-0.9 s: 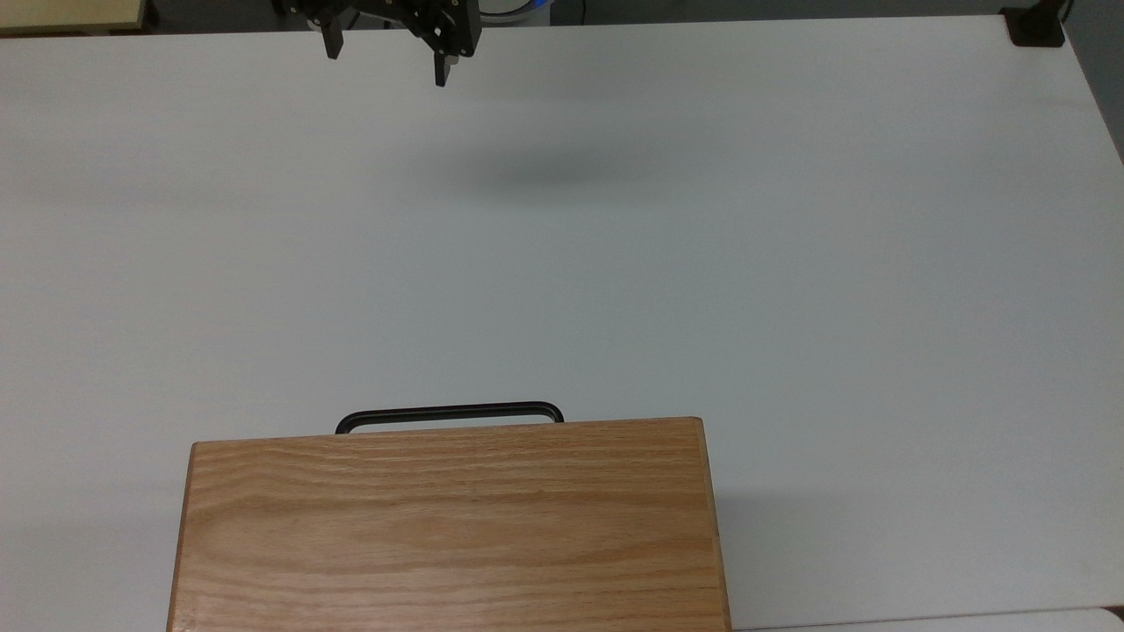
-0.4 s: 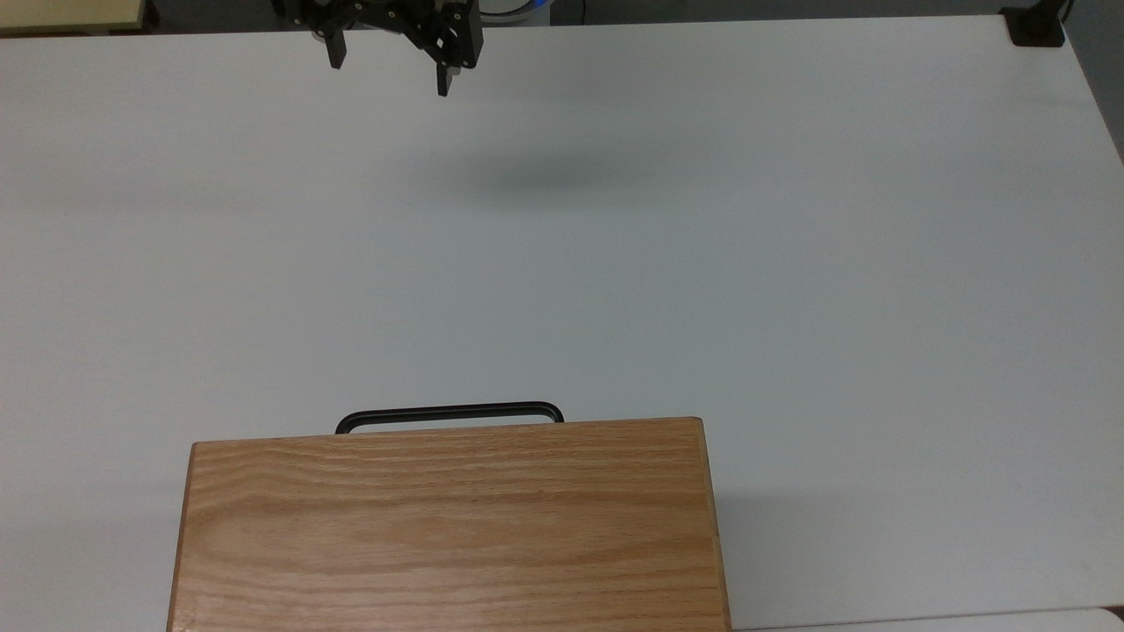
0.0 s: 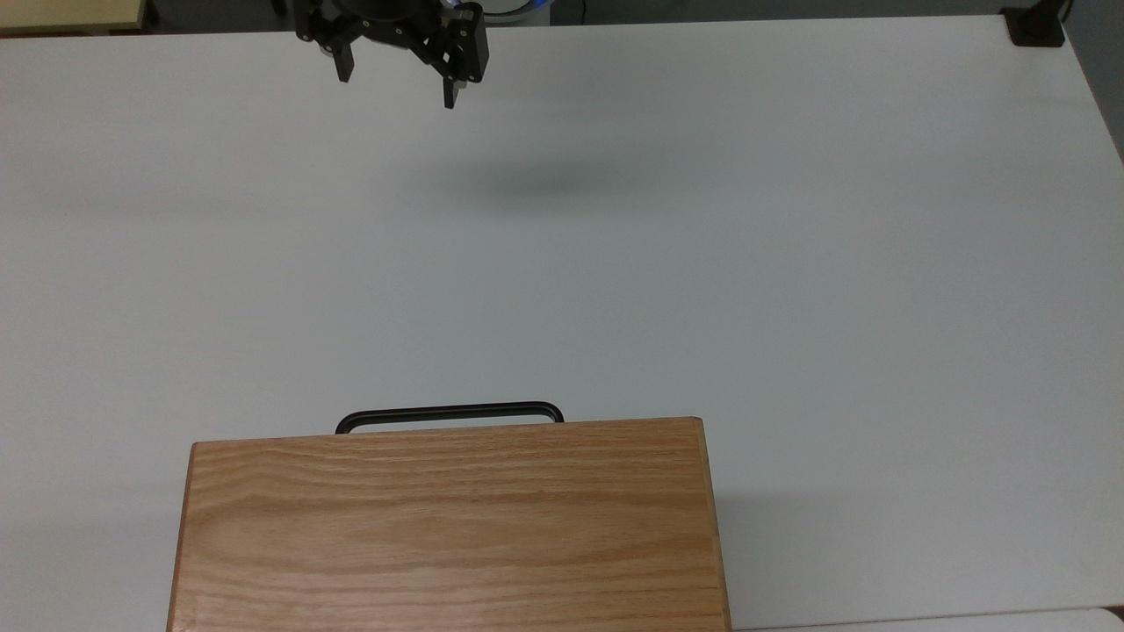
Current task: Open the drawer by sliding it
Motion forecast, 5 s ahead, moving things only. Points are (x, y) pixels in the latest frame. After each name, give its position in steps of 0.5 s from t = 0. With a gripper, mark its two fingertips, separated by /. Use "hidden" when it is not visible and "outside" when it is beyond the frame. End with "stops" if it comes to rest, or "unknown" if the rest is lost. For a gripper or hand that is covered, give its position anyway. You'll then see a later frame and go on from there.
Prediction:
wooden drawer with black handle: (451, 576) (451, 576) (451, 576) (451, 576) (451, 576) (451, 568) (450, 481) (441, 371) (436, 307) (439, 290) (439, 290)
gripper: (355, 78)/(449, 101) (399, 178)/(472, 203) (402, 315)/(420, 355) (438, 400)/(443, 427) (440, 417)/(441, 426) (439, 414)/(440, 422) (435, 320)/(438, 328) (416, 212)/(421, 219) (409, 151)/(416, 158) (408, 93)/(454, 111) (350, 30)/(437, 42)

